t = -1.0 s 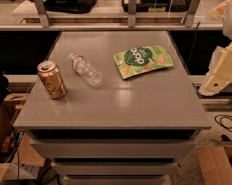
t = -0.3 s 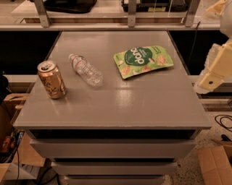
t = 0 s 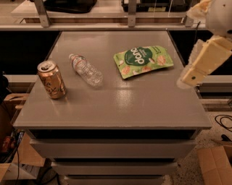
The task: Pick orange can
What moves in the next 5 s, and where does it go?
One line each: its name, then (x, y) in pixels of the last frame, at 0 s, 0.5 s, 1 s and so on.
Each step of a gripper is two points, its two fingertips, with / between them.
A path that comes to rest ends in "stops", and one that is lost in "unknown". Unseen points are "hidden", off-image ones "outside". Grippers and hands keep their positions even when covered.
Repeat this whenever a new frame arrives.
orange soda can: (52, 80) (52, 80) (52, 80) (52, 80) (52, 80) (52, 80) (52, 80) (52, 80) (52, 80) (44, 83) (42, 83)
robot gripper: (180, 85)/(188, 14) (147, 80)/(159, 15) (109, 75)/(128, 16) (104, 79)/(124, 21) (88, 88)/(110, 36) (65, 93)/(90, 46) (41, 97)/(69, 55) (33, 100)/(61, 60) (24, 103)/(53, 64) (23, 95)/(45, 70) (28, 88)/(42, 71)

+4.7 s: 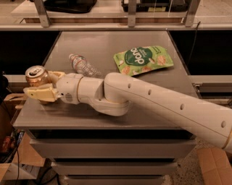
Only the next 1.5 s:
orange soda can: (41, 85) (43, 82) (46, 74) (49, 65)
robot gripper: (25, 91)/(41, 72) (29, 86)/(42, 70) (33, 79)/(46, 64) (36, 70)/(49, 53)

